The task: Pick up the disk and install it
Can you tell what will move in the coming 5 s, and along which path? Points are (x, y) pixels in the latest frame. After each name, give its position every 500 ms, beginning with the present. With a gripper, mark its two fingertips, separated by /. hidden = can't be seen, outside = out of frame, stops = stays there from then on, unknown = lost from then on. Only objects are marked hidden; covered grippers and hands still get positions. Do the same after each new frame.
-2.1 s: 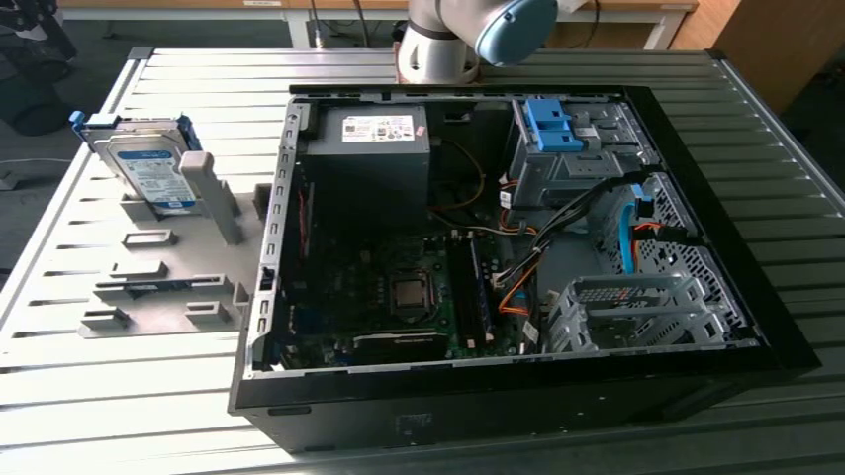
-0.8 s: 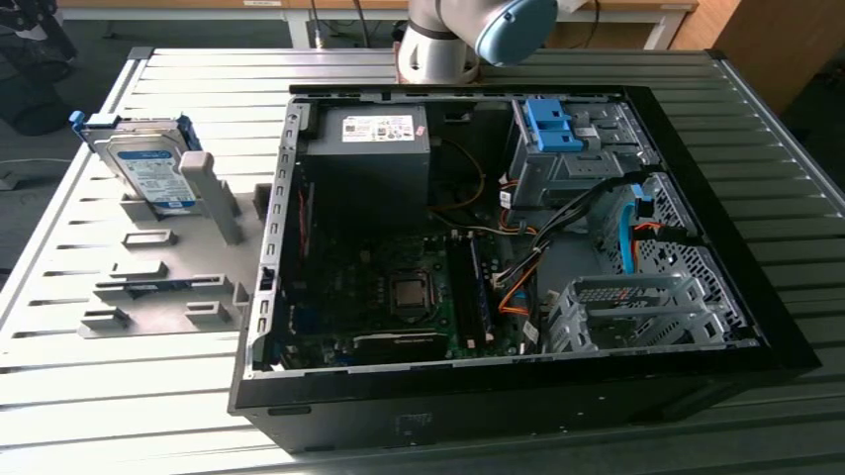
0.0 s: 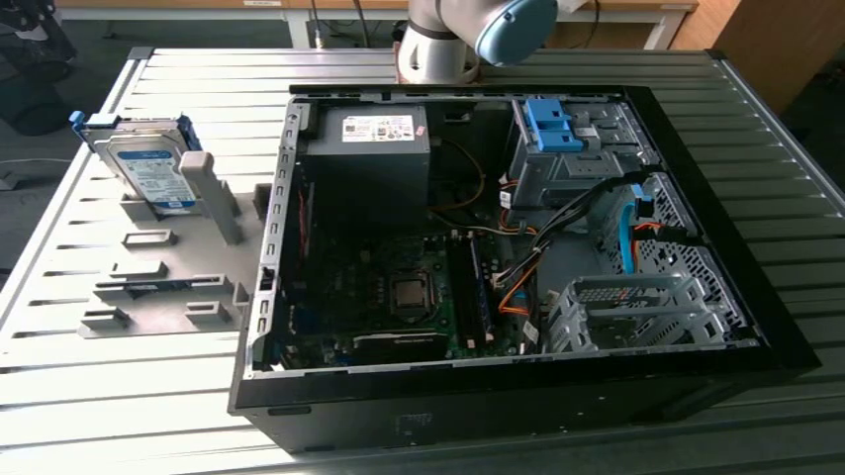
black robot gripper: (73, 55)/(69, 26) (72, 56)/(69, 27) (72, 57)/(69, 27) (72, 57)/(70, 27) (71, 58)/(70, 28) (70, 65)/(74, 34) (68, 71)/(77, 41) stops

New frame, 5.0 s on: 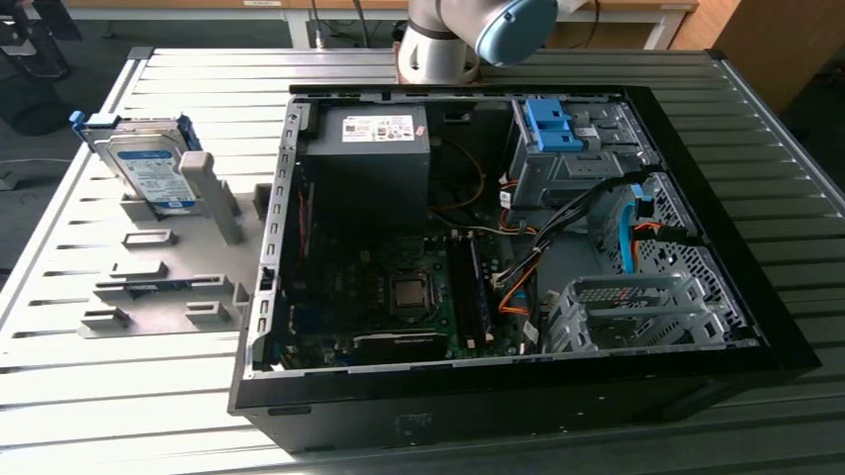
black robot gripper: (67, 74)/(79, 38) (67, 80)/(81, 44) (69, 86)/(84, 50) (71, 92)/(88, 57) (72, 95)/(90, 58) (73, 97)/(91, 60) (74, 98)/(92, 61) (74, 100)/(93, 63) (75, 101)/(94, 64) (77, 105)/(95, 68) (79, 110)/(97, 73)

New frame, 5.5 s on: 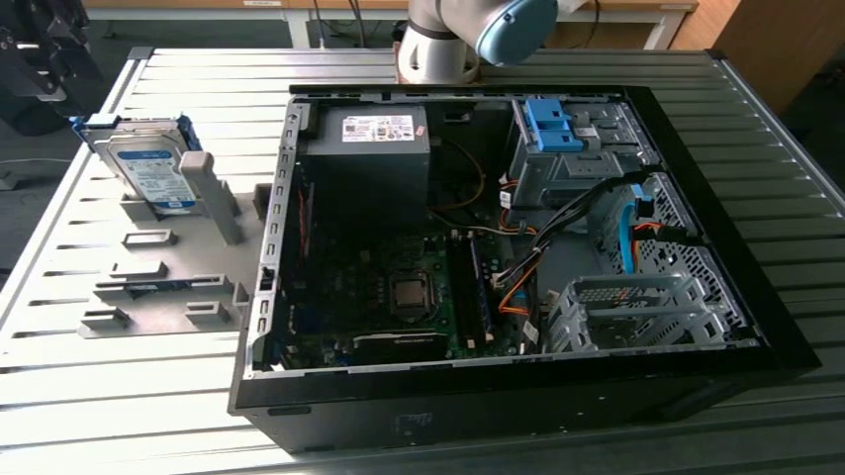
black robot gripper: (81, 115)/(99, 78) (82, 116)/(100, 79) (83, 118)/(100, 81) (84, 119)/(101, 82) (85, 121)/(102, 84) (88, 123)/(104, 86) (90, 125)/(106, 88) (92, 128)/(108, 91) (97, 133)/(112, 96) (101, 138)/(117, 102) (103, 141)/(118, 106)

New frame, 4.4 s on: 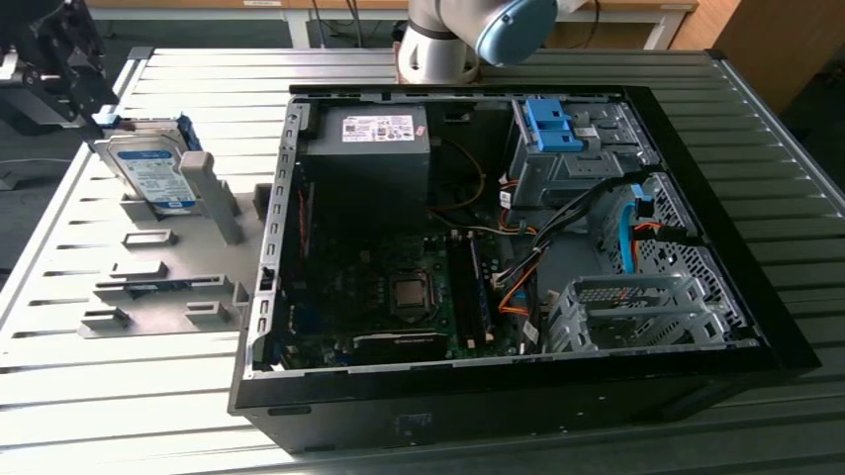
black robot gripper: (100, 137)/(116, 102) (103, 141)/(118, 105) (105, 143)/(119, 108) (107, 146)/(120, 110) (109, 148)/(120, 113) (110, 151)/(121, 115) (112, 153)/(121, 117) (113, 155)/(122, 120) stops

